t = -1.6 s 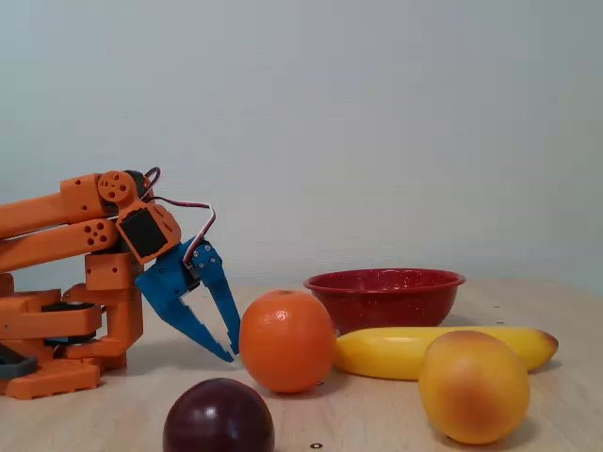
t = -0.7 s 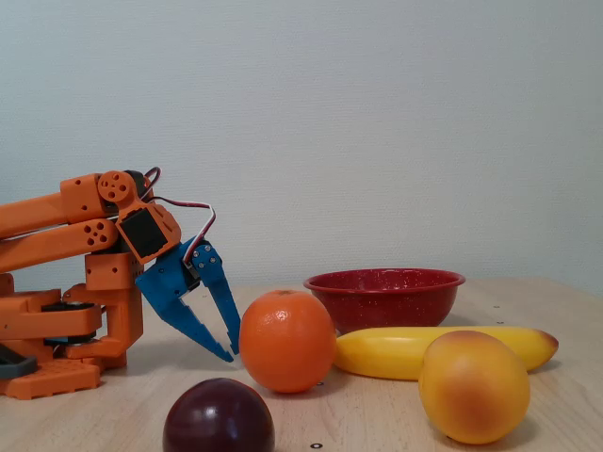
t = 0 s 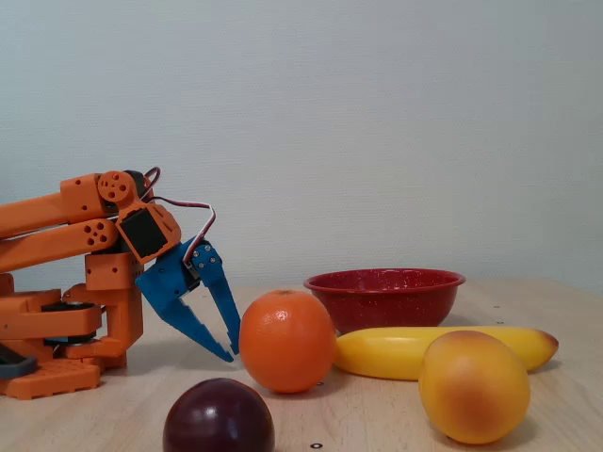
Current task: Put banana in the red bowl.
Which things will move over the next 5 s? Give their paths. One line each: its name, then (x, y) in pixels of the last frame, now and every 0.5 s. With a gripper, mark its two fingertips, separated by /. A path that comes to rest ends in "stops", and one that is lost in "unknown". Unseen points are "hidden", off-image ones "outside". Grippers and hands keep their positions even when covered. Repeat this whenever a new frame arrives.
gripper: (225, 366)/(225, 365) (225, 366)/(225, 365) (225, 366)/(225, 365) (221, 369)/(221, 369) (223, 346)/(223, 346) (243, 289)/(243, 289) (271, 224)/(271, 224) (330, 204)/(330, 204) (356, 258)/(363, 256) (392, 301)/(410, 289) (402, 332)/(412, 314)

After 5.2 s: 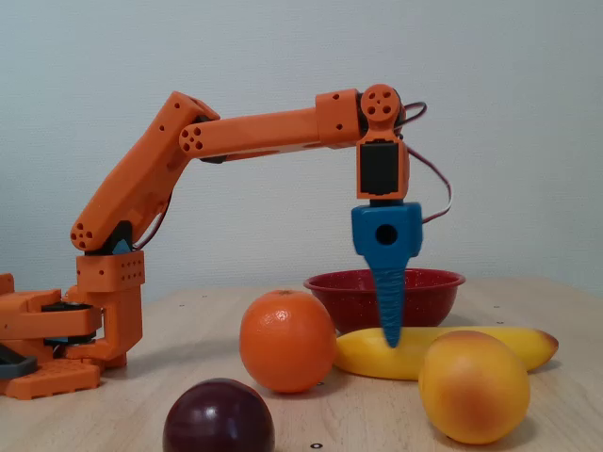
yellow banana: (445, 353) (445, 353) (445, 353) (443, 353) (442, 352) (444, 349) (450, 348) (455, 344) (454, 316) (443, 278) (426, 242)
gripper: (390, 344)/(401, 324) (394, 379)/(402, 355) (410, 385)/(413, 363) (410, 388)/(412, 373) (411, 385)/(412, 371) (407, 380)/(412, 367) (409, 379)/(416, 367) (417, 377)/(425, 364) (425, 339)/(434, 327) (416, 302)/(428, 291) (392, 270)/(406, 260)

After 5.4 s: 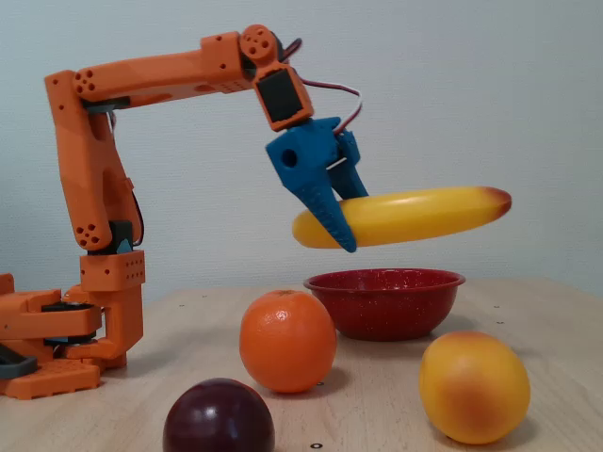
yellow banana: (401, 218) (390, 212) (383, 209) (380, 218) (383, 247) (387, 264) (393, 268) (400, 271) stops
gripper: (358, 249)/(379, 237) (356, 240)/(372, 228) (361, 210)/(369, 198) (360, 242)/(365, 232) (368, 265)/(372, 255) (372, 286)/(376, 276) (373, 291)/(373, 283) (369, 290)/(371, 277) (382, 263)/(382, 261) (393, 218)/(393, 218) (340, 218)/(340, 218)

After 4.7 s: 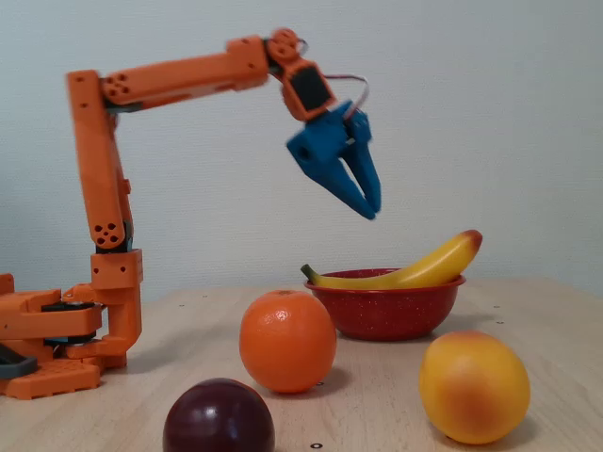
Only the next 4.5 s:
gripper: (373, 217)/(373, 217) (318, 221)/(318, 221) (273, 249)/(273, 249) (245, 303)/(245, 303) (231, 353)/(231, 353) (227, 363)/(227, 363) stops

